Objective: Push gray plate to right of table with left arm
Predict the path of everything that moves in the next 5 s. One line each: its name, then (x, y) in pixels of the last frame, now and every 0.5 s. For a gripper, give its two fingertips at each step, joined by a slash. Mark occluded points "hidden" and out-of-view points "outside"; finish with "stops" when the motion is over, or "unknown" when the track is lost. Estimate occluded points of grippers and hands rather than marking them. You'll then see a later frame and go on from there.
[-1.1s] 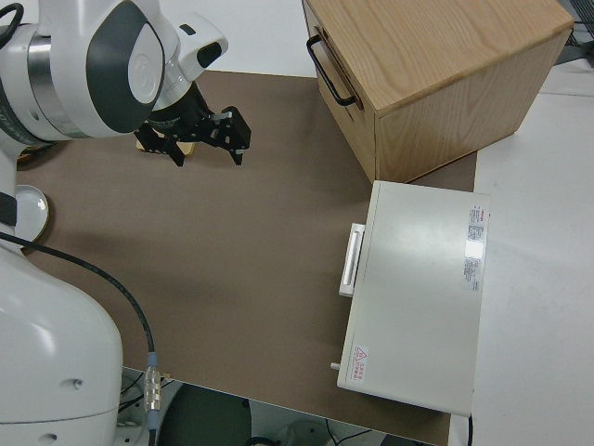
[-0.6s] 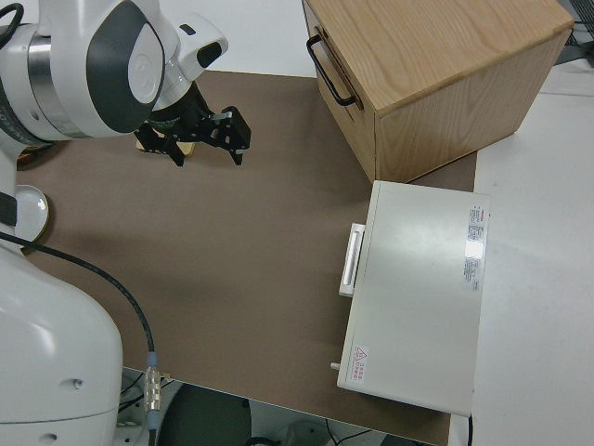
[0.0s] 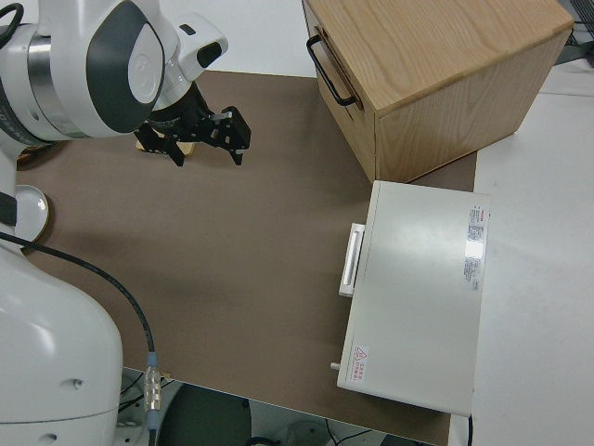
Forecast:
gray plate: (16, 218) (16, 218) (16, 218) (16, 218) (16, 218) (16, 218) (17, 218) (18, 218) (20, 218) (32, 218) (47, 218)

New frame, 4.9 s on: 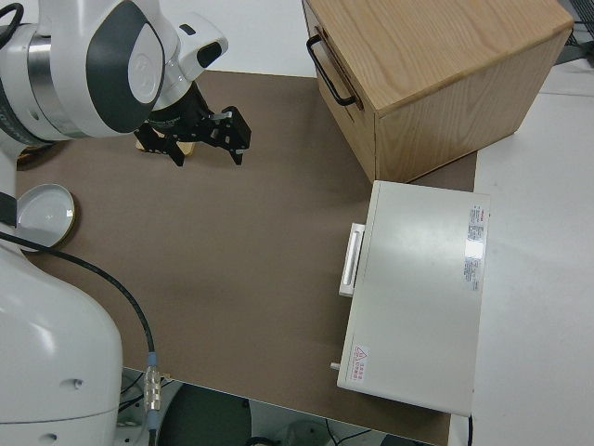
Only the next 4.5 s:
gray plate: (42, 217) (79, 222) (116, 226) (146, 230) (162, 233) stops
left gripper: (16, 235)/(13, 238) (53, 240)/(51, 242) (91, 244)/(88, 247) (121, 249)/(119, 251) (137, 253)/(135, 256) (141, 253)/(135, 260) (148, 244)/(122, 263) outside outside outside

